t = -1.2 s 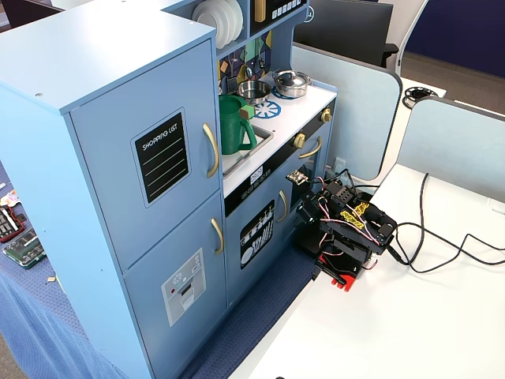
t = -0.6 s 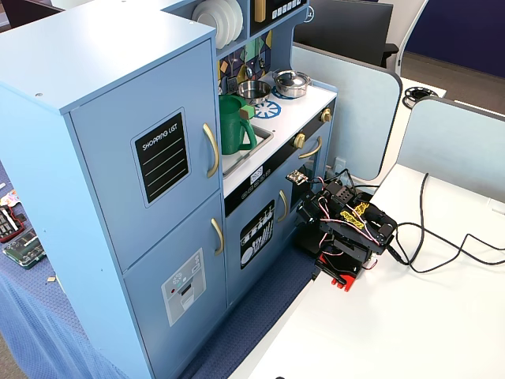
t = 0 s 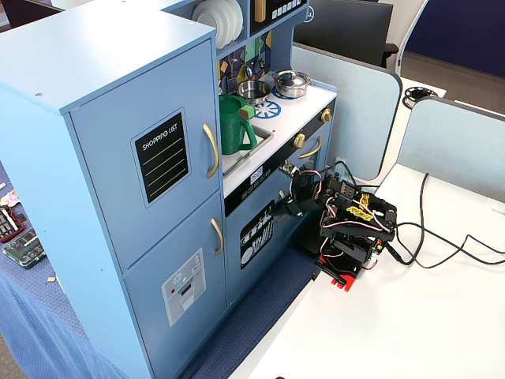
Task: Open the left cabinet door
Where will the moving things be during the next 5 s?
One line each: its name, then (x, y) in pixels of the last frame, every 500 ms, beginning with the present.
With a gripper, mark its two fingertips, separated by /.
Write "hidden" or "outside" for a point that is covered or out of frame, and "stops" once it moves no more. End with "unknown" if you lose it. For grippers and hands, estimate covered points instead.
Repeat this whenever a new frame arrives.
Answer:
blue cabinet door with shopping list: (156, 150) (156, 150) (156, 150) (161, 153) (169, 158) (171, 159) (173, 162) (180, 169) (185, 176) stops
black robot gripper: (266, 218)/(264, 213) (242, 177)/(243, 168) (220, 168)/(222, 155) (216, 177)/(216, 161) (231, 188)/(227, 171) (247, 178)/(246, 164) (246, 170)/(246, 158) (240, 186)/(239, 173) (246, 187)/(245, 177) (276, 210)/(275, 204) (292, 223)/(290, 220)

